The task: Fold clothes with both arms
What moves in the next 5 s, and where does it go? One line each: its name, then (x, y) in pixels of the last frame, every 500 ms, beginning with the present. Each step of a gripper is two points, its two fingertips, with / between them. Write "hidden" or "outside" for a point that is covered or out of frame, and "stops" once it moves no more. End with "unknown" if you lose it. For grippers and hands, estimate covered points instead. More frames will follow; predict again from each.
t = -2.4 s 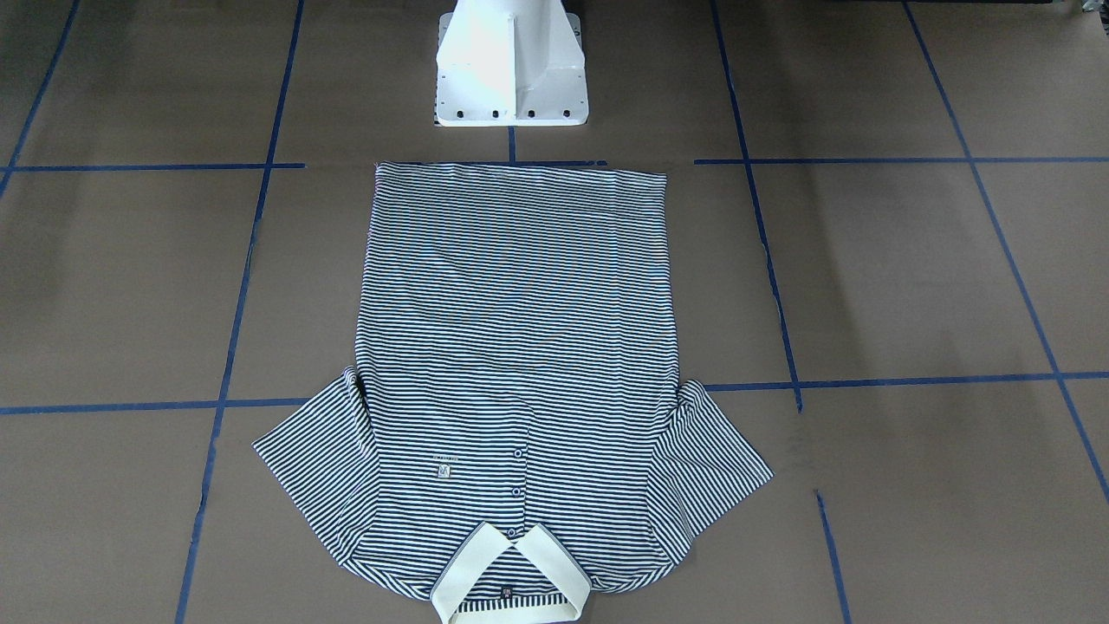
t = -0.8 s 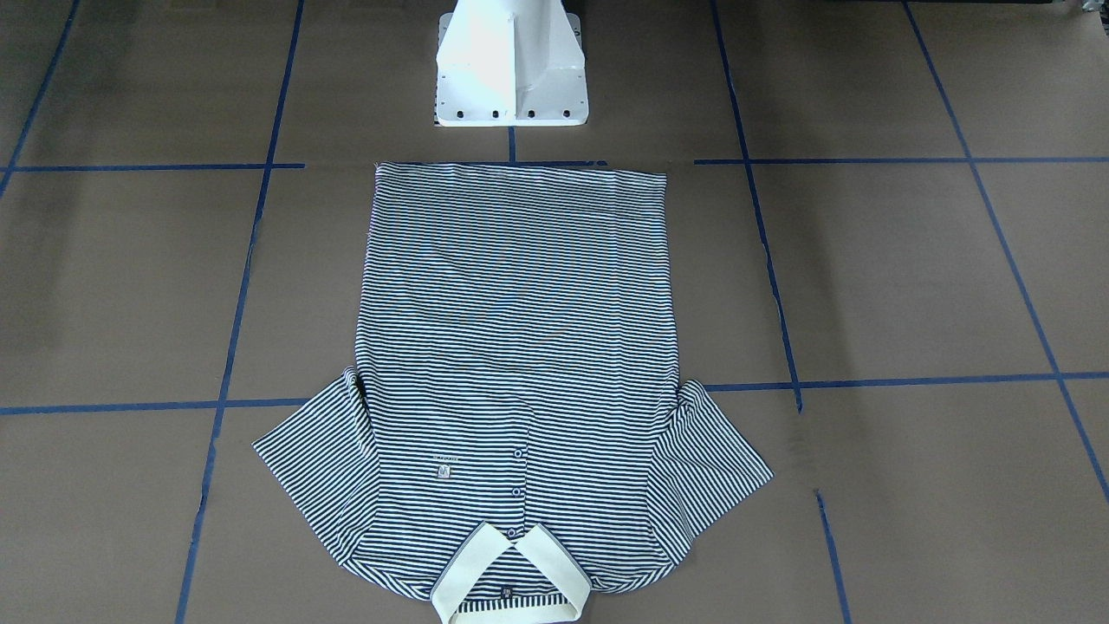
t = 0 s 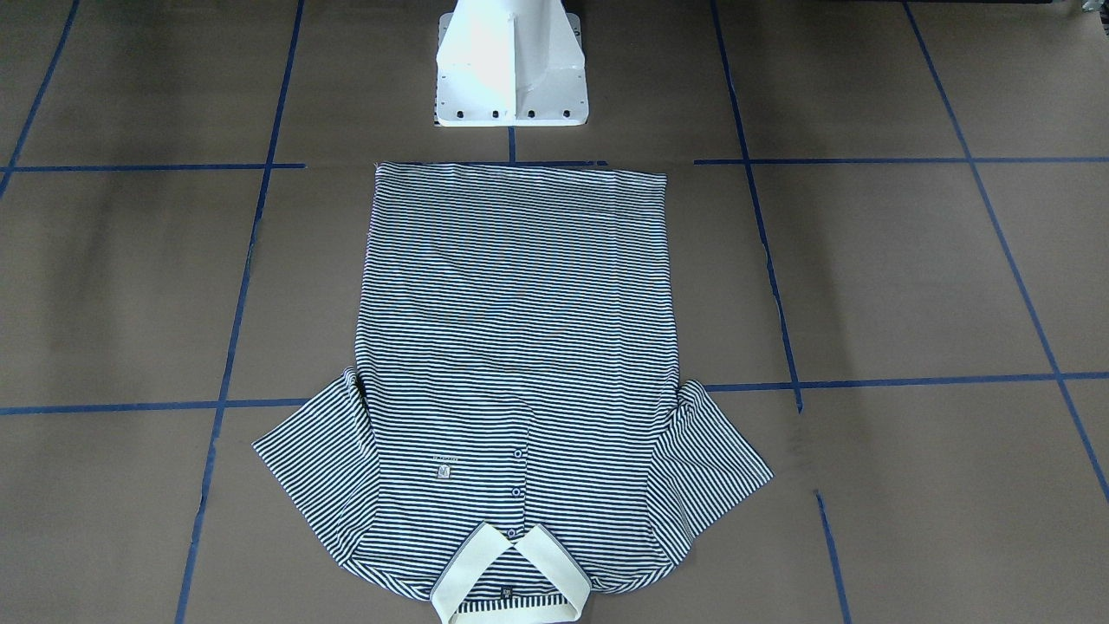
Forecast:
robot's right gripper: outside (176, 395)/(110, 400) (258, 436)/(208, 439) (280, 438)/(236, 439) (282, 440)/(243, 440) (283, 441)/(245, 441) (282, 441)/(248, 441) (269, 442)/(261, 442) (275, 442)/(275, 442) (341, 435)/(340, 435) (429, 422)/(429, 422)

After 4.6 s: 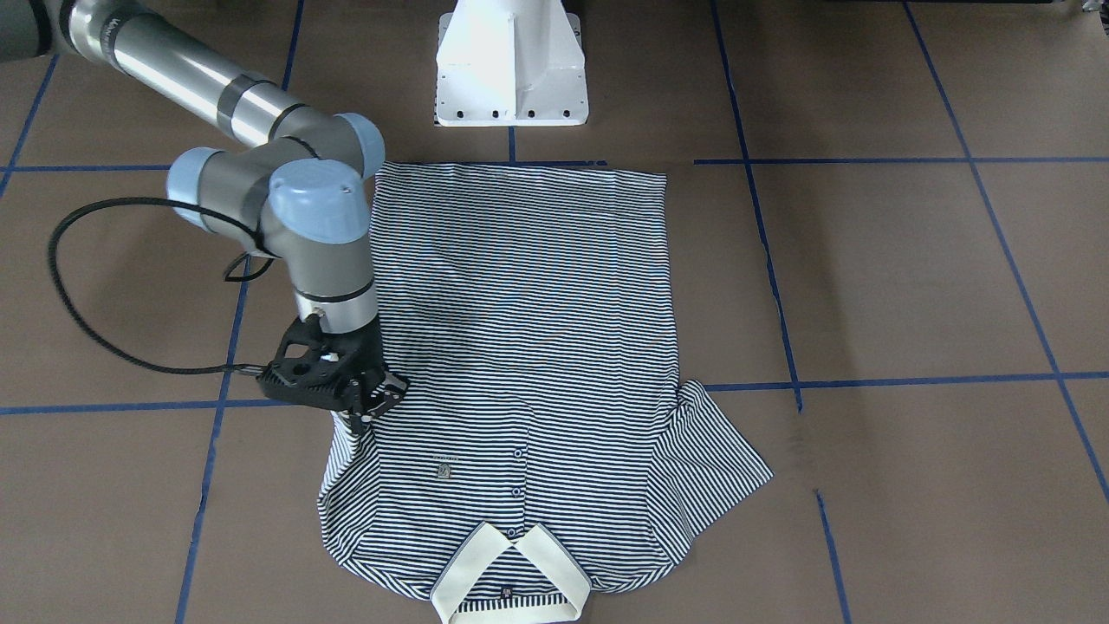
robot's left gripper: outside outside outside outside outside (1036, 399)/(957, 358) (901, 442)/(832, 422) (811, 456)/(763, 451) (776, 463)/(741, 461) (776, 468)/(742, 467) (774, 473)/(742, 472)
robot's right gripper: (360, 431)/(360, 430) (435, 422)/(435, 422) (467, 428)/(465, 427) (503, 435)/(451, 417) (376, 476)/(292, 466) (73, 438)/outside outside outside outside stops

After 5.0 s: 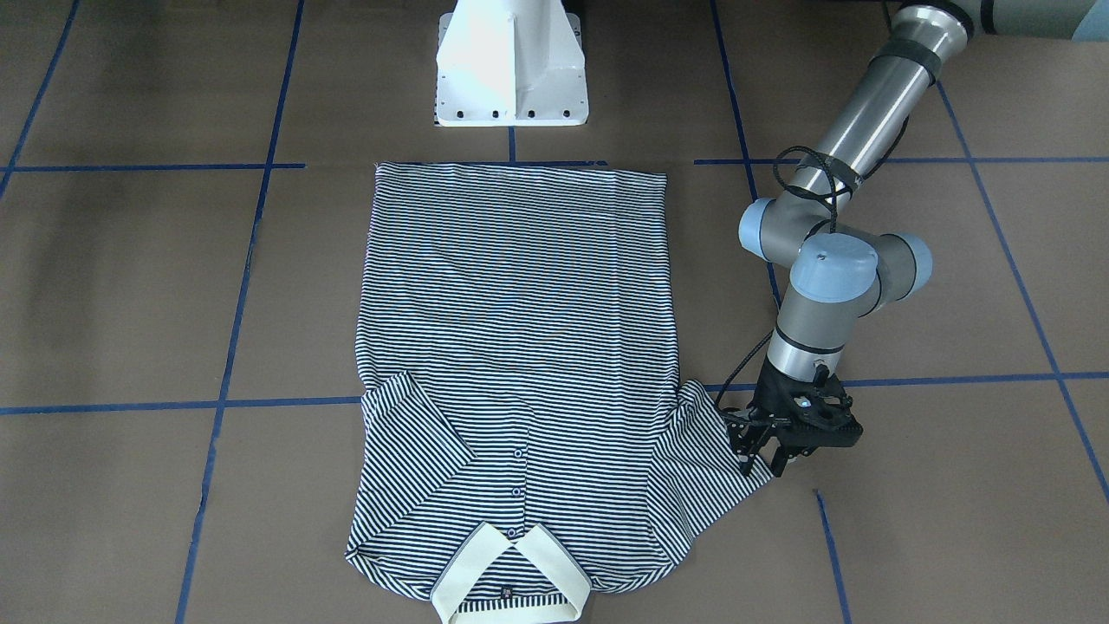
robot's left gripper: (774, 473)/(742, 472) (759, 475)/(755, 475) (739, 472)/(739, 472) (676, 449)/(676, 449) (589, 440)/(588, 440) (576, 432)/(551, 431) (631, 380)/(565, 363) (704, 300)/(639, 277) (728, 237)/(673, 219) (684, 203)/(661, 199) (672, 187)/(650, 184)
robot's right gripper: outside outside outside outside outside outside (35, 305)/outside (278, 222)/(211, 226) (386, 155)/(330, 155) stops

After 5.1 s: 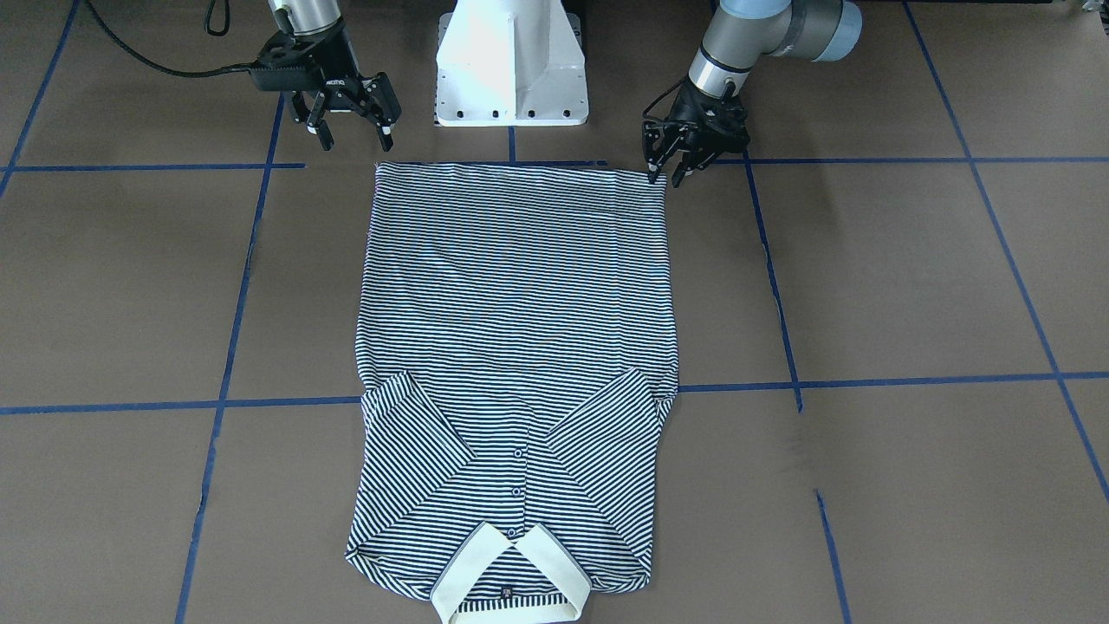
robot's left gripper: (671, 186)/(649, 183) (671, 186)/(650, 183) (669, 185)/(650, 182) (663, 184)/(651, 182) (658, 182)/(656, 182) (670, 183)/(649, 180) (668, 184)/(651, 182) (657, 183)/(655, 182) (654, 182)/(653, 182) (646, 183)/(645, 183) (645, 187)/(644, 187)
robot's right gripper: (389, 149)/(334, 149) (388, 150)/(334, 149) (387, 151)/(332, 150) (386, 151)/(332, 150) (386, 151)/(332, 150) (387, 151)/(332, 150) (387, 151)/(332, 150) (387, 151)/(332, 150) (384, 159)/(334, 156) (384, 169)/(347, 164) (396, 160)/(365, 156)

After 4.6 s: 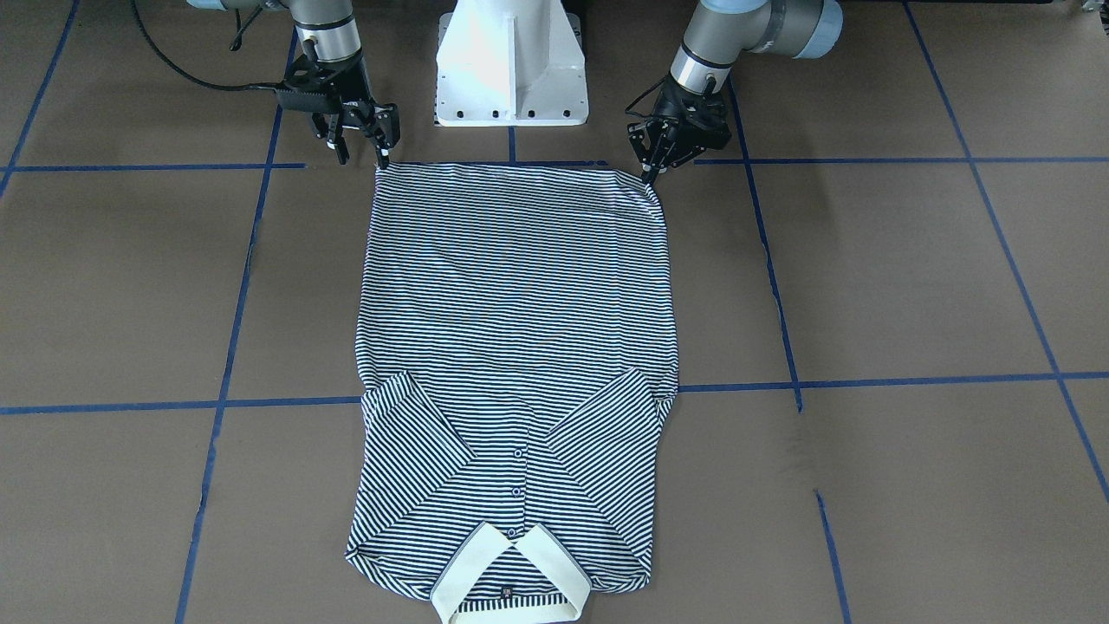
striped polo shirt: (511, 383) (511, 384) (511, 384) (511, 385) (511, 385) (511, 386) (511, 375) (508, 306) (504, 278) (502, 306) (503, 355)
robot's left gripper: (645, 184)/(644, 184) (645, 188)/(645, 188) (647, 191)/(646, 191) (647, 191)/(646, 191) (646, 191)/(646, 191) (646, 191)/(645, 191) (648, 187)/(647, 187) (650, 87)/(649, 87) (643, 45)/(643, 45) (653, 128)/(652, 128) (664, 221)/(663, 221)
robot's right gripper: (386, 168)/(349, 163) (398, 159)/(368, 156) (396, 167)/(370, 165) (395, 174)/(369, 172) (404, 180)/(379, 178) (399, 182)/(382, 181) (385, 179)/(384, 179) (373, 107)/(372, 107) (350, 48)/(349, 48) (319, 99)/(319, 99) (335, 204)/(334, 204)

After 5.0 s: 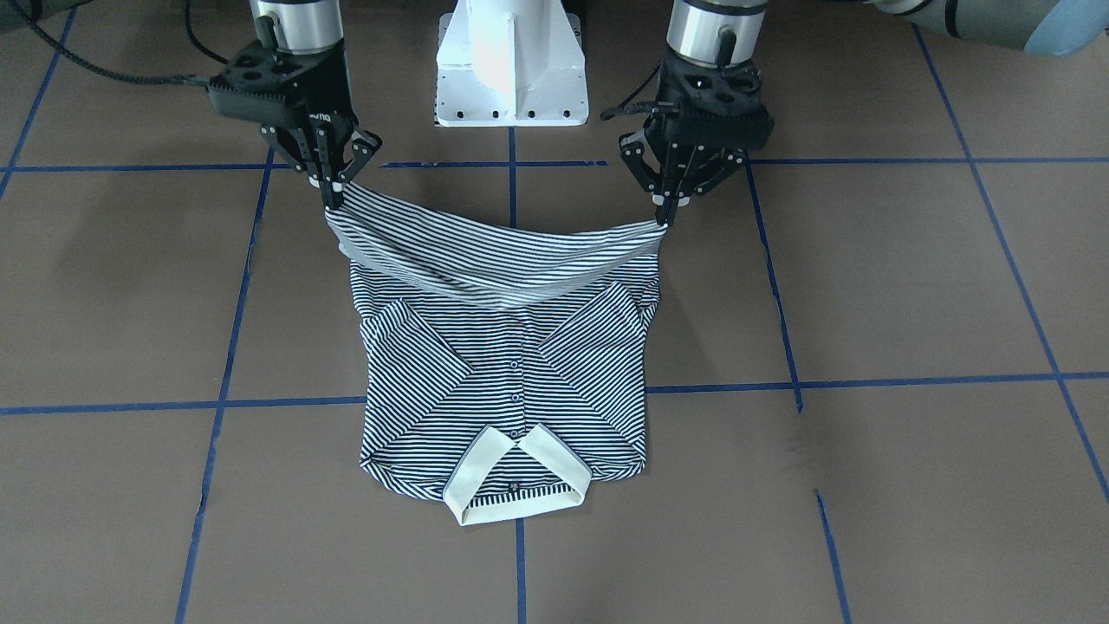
striped polo shirt: (502, 355) (505, 366) (507, 378) (507, 383) (506, 383) (505, 383) (504, 383) (504, 383) (504, 383) (559, 398) (617, 414)
robot's left gripper: (664, 220)/(663, 220) (658, 331)/(657, 331) (671, 401)/(670, 401) (679, 418)/(676, 418) (713, 384)/(661, 374) (711, 307)/(652, 290) (676, 278)/(647, 271) (662, 277)/(641, 272) (651, 276)/(650, 276) (721, 327)/(720, 326) (810, 455)/(808, 455)
robot's right gripper: (335, 203)/(334, 203) (334, 324)/(333, 324) (337, 400)/(336, 399) (326, 414)/(325, 414) (342, 419)/(301, 411) (343, 409)/(274, 404) stops

